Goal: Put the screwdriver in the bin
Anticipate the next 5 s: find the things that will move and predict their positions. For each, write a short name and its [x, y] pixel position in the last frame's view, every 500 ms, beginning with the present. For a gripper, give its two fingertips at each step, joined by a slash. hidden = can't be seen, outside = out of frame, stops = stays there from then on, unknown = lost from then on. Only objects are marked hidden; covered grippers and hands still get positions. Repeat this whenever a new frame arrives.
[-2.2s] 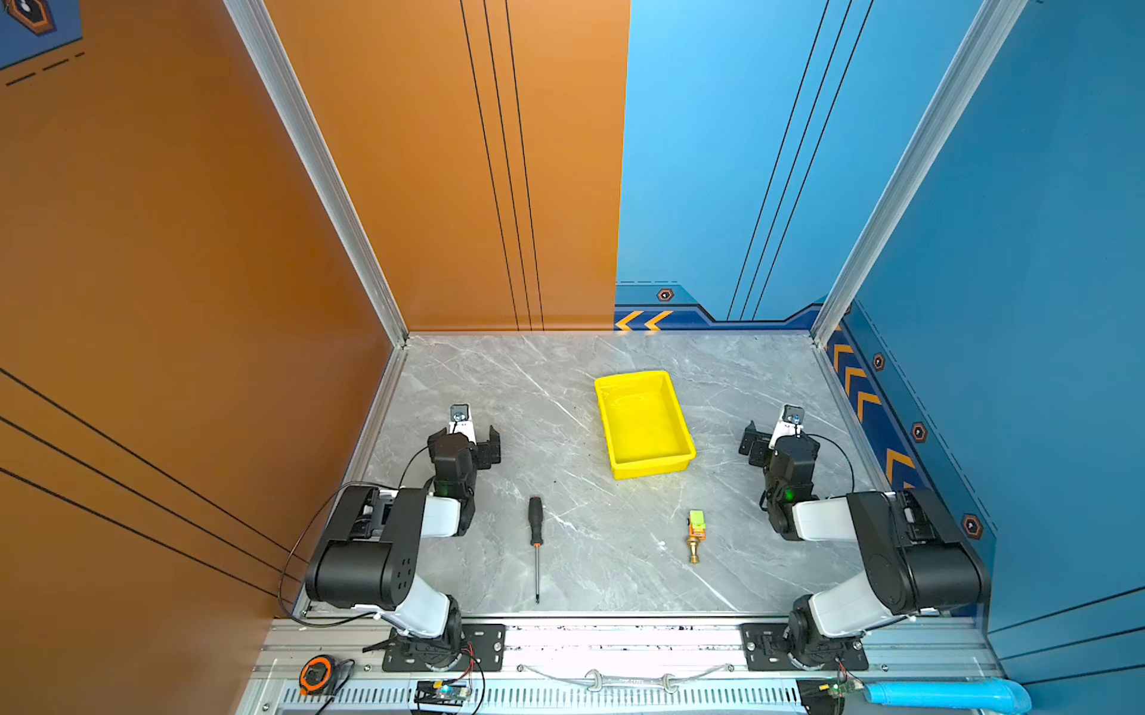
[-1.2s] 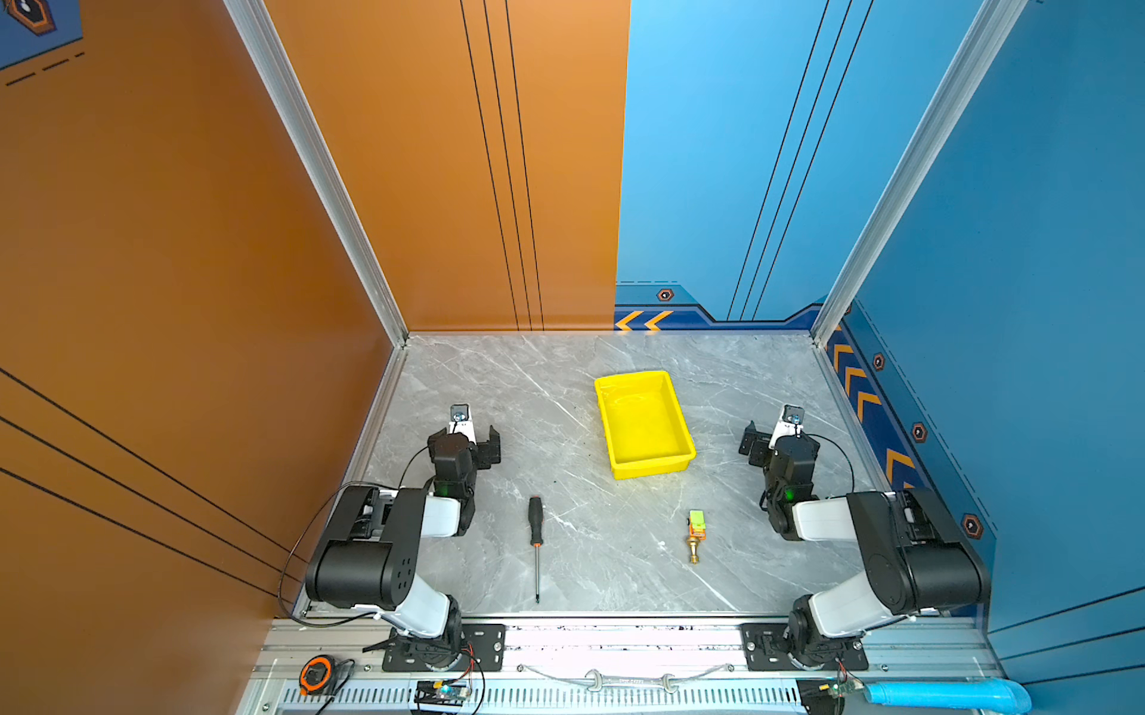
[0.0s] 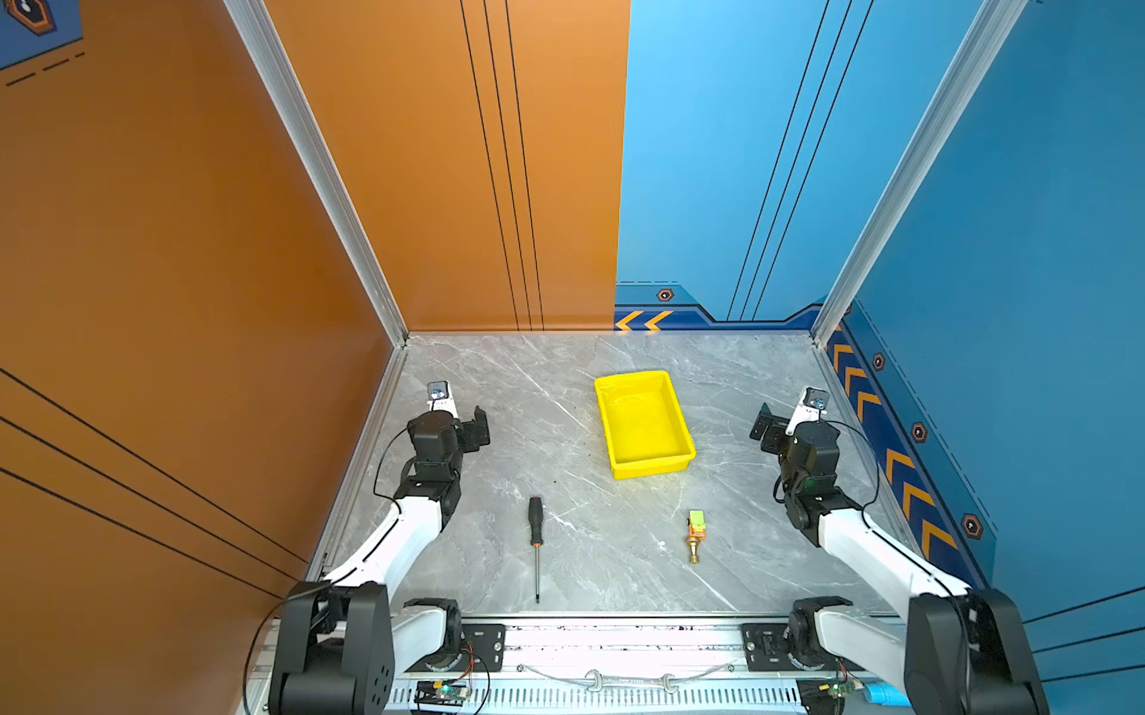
black-handled screwdriver: [537, 543] [537, 543] [537, 543] [537, 543] [537, 543] [539, 543] [543, 541] [550, 516] [582, 449] [613, 427] [641, 412]
robot's left gripper: [432, 415]/[478, 410] [468, 430]/[517, 424] [489, 475]/[538, 467] [503, 506]/[550, 502] [517, 523]/[554, 521] [529, 526]/[554, 524] [539, 525]/[553, 524] [543, 497]/[558, 496] [575, 427]/[589, 426] [621, 393]/[634, 392] [637, 396]/[649, 394]
robot's right gripper: [764, 406]/[813, 418] [752, 410]/[802, 428] [673, 465]/[723, 455] [645, 488]/[690, 468] [648, 494]/[693, 474] [651, 493]/[697, 475] [652, 487]/[698, 471] [661, 476]/[708, 465] [693, 451]/[740, 450] stops

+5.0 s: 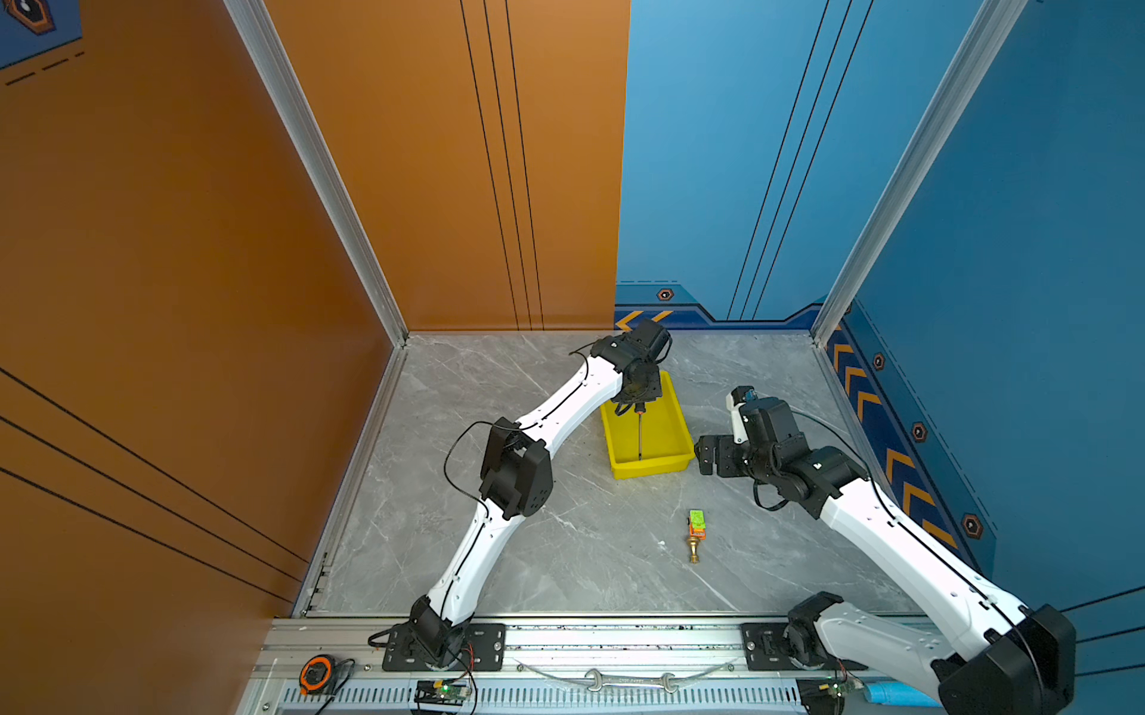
robot's left gripper: [636, 395]/[649, 394] [641, 404]/[653, 402] [639, 413]/[651, 410] [636, 412]/[648, 408] [632, 413]/[643, 409] [625, 415]/[650, 407] [629, 395]/[672, 390] [584, 406]/[629, 409] [517, 433]/[564, 433] [443, 464]/[492, 452] [432, 470]/[481, 464]
robot's right gripper: [696, 449]/[743, 447] [696, 450]/[742, 447] [696, 453]/[742, 449] [697, 454]/[743, 450] [691, 458]/[736, 452] [691, 457]/[737, 451] [698, 442]/[745, 437] [729, 422]/[781, 427] [743, 426]/[793, 438] [746, 443]/[795, 451] [751, 447]/[799, 451]

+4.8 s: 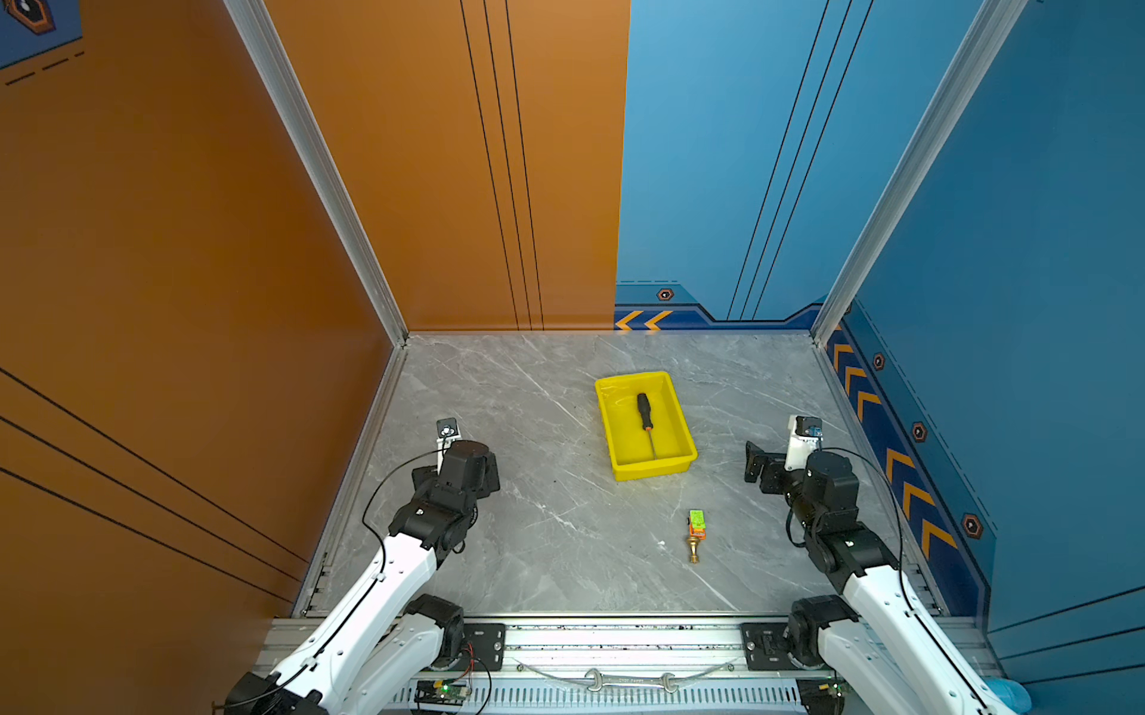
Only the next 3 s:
robot's left gripper: [432, 470]/[481, 460] [433, 462]/[481, 457] [444, 453]/[489, 449] [448, 432]/[492, 431] stops

